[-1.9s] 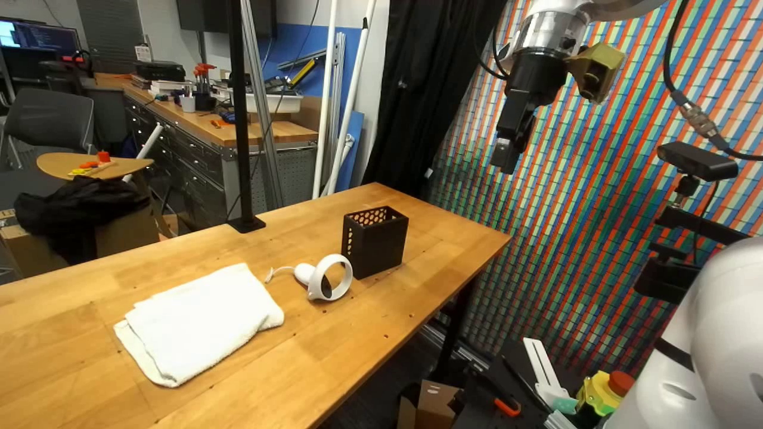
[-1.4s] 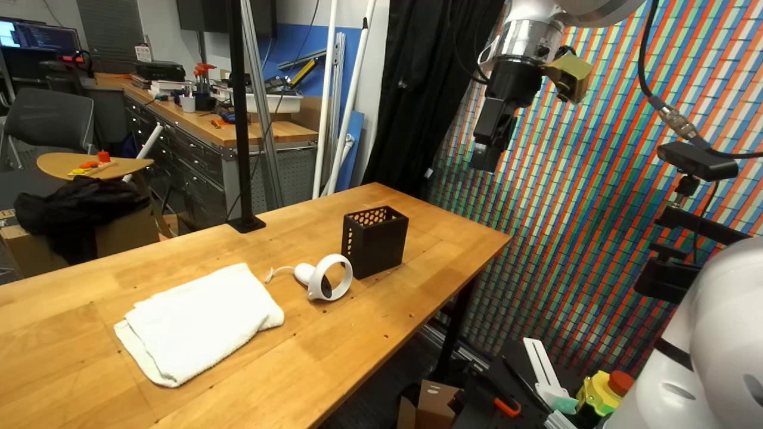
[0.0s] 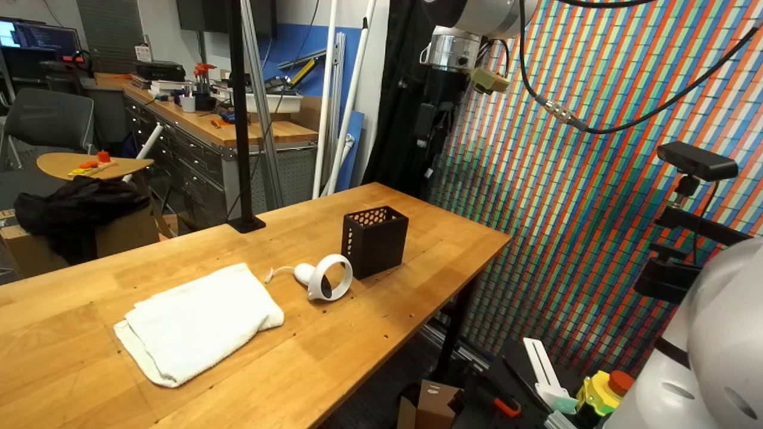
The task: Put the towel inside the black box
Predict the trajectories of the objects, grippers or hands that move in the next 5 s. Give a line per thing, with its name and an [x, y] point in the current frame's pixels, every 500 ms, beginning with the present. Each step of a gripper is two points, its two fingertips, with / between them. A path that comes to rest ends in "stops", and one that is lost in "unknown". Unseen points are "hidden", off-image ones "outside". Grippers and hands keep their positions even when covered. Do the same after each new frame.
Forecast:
black perforated box: [374, 242] [374, 242] [374, 242] [374, 242] [374, 242] [374, 242] [376, 243] [384, 241] [401, 237] [408, 235] [408, 235]
gripper: [438, 151]/[423, 157] [425, 154]/[407, 160] [414, 172]/[396, 180] [408, 193]/[388, 201] [406, 201]/[386, 208] [402, 212]/[387, 217] [398, 218]/[395, 219] [405, 216]/[402, 216] [423, 207]/[421, 208] [444, 198]/[442, 199] [452, 196]/[448, 198]

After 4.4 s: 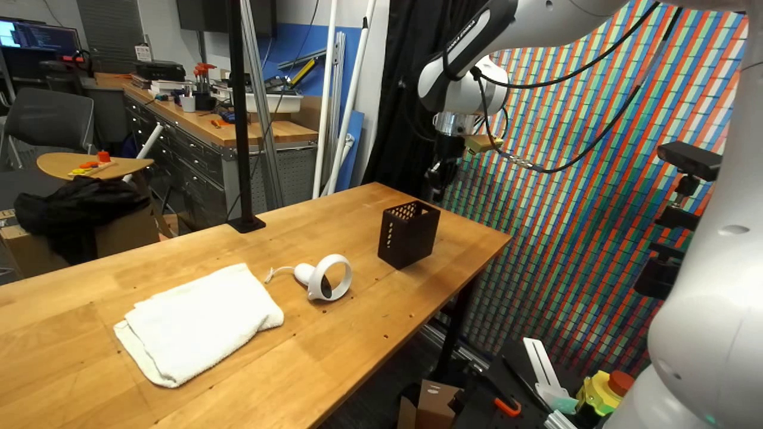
gripper: [440, 200]/[438, 200] [451, 196]/[449, 198] [453, 195]/[447, 198] [455, 195]/[442, 200] [435, 184]/[419, 192] [399, 177]/[382, 188] [371, 185]/[351, 198] [341, 206]/[316, 223] [314, 230]/[285, 250] [267, 243]/[228, 265] [229, 266]/[185, 290]

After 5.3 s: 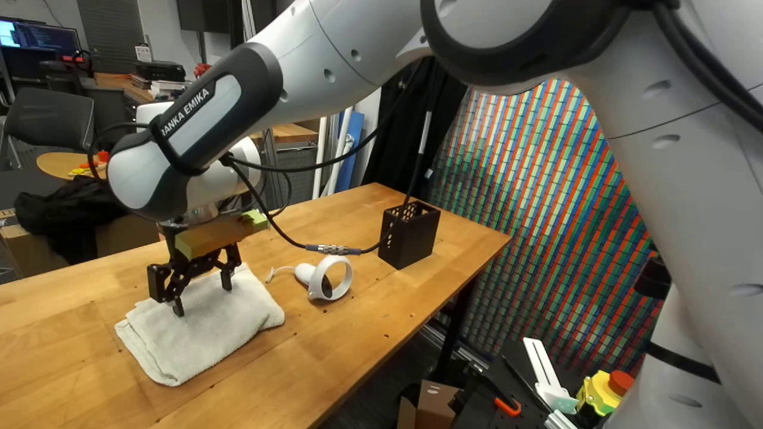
white towel: [199, 323] [202, 321] [204, 319] [213, 311] [233, 290] [274, 266] [340, 239] [394, 217] [420, 206] stops
gripper: [227, 286]/[183, 310] [223, 304]/[190, 321] [210, 309]/[201, 313] [205, 302]/[205, 302] [211, 277]/[210, 278] [267, 245]/[266, 245] [334, 220]/[333, 221] [390, 202]/[389, 202] [416, 193]/[415, 193] [420, 191]/[419, 192] [417, 203]/[416, 203]

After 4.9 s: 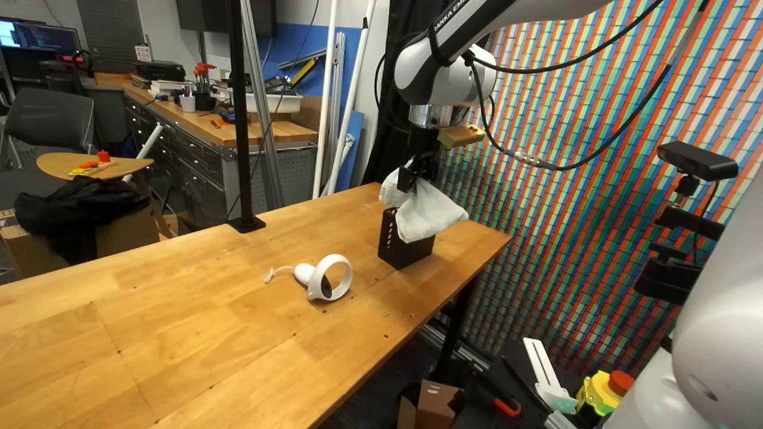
white towel: [422, 207] [421, 221] [420, 223] [418, 222] [416, 221] [414, 220] stops
gripper: [416, 197]/[416, 198] [419, 217]/[419, 217] [412, 222]/[411, 223] [411, 226]/[410, 226] [412, 224]/[407, 224] [418, 212]/[402, 213] [422, 198]/[403, 202] [424, 182]/[410, 186] [419, 181]/[417, 182] [418, 188]/[418, 188] [416, 201]/[416, 201]

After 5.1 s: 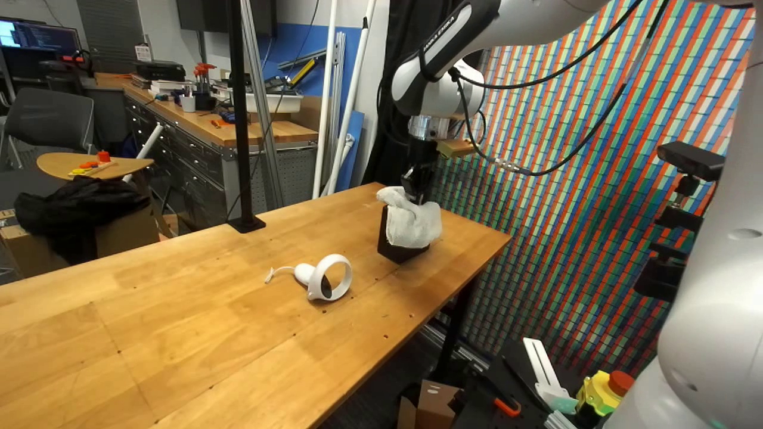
gripper: [415, 207]/[415, 207] [408, 221]/[408, 221] [400, 224]/[400, 224] [400, 222]/[400, 222] [404, 206]/[404, 206] [417, 200]/[417, 200] [426, 212]/[426, 212] [424, 220]/[424, 220] [424, 225]/[423, 225] [421, 210]/[421, 210] [420, 203]/[420, 203]

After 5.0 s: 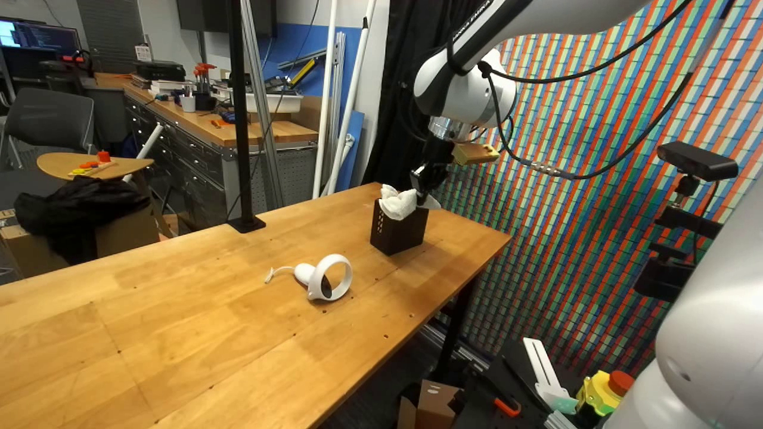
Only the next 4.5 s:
gripper: [420, 203]/[420, 203] [415, 195]/[414, 195] [406, 190]/[406, 190] [405, 198]/[404, 198] [406, 215]/[406, 215] [402, 225]/[401, 225] [403, 223]/[402, 223] [408, 198]/[408, 198] [403, 191]/[403, 191] [397, 197]/[397, 197]

